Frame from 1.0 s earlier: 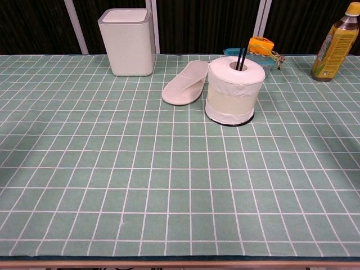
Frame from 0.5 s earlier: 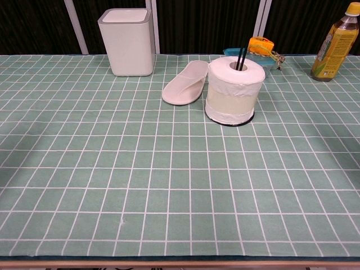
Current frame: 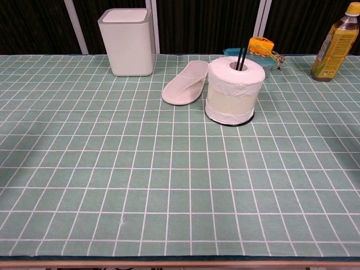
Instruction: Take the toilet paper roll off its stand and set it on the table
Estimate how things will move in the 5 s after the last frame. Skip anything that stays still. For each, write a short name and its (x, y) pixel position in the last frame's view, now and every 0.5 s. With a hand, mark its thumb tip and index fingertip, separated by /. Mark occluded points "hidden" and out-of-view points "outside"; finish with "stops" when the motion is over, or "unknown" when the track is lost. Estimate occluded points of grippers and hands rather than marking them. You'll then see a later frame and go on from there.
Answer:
white toilet paper roll: (234, 91) (234, 91) (234, 91) (234, 91) (234, 91) (232, 90) (229, 88) (227, 77) (233, 12) hidden (344, 0)
black wire roll stand: (234, 89) (234, 89) (234, 89) (234, 89) (234, 89) (233, 89) (229, 87) (227, 88) (214, 84) stops
black five-fingered robot hand: outside outside (295, 88)/(303, 60) (268, 96)/(279, 63) (241, 101)/(255, 68) (227, 102)/(239, 73) (223, 98)/(232, 75) (222, 88)/(233, 63) (230, 17)/(243, 0) outside outside

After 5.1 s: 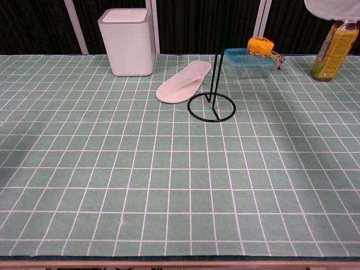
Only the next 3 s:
white toilet paper roll: (344, 0) (313, 88) (262, 121) (235, 133) (226, 138) stops
black five-fingered robot hand: outside (317, 129)/(318, 84) (267, 143)/(274, 99) (240, 154)/(248, 105) (232, 159)/(242, 102) outside outside

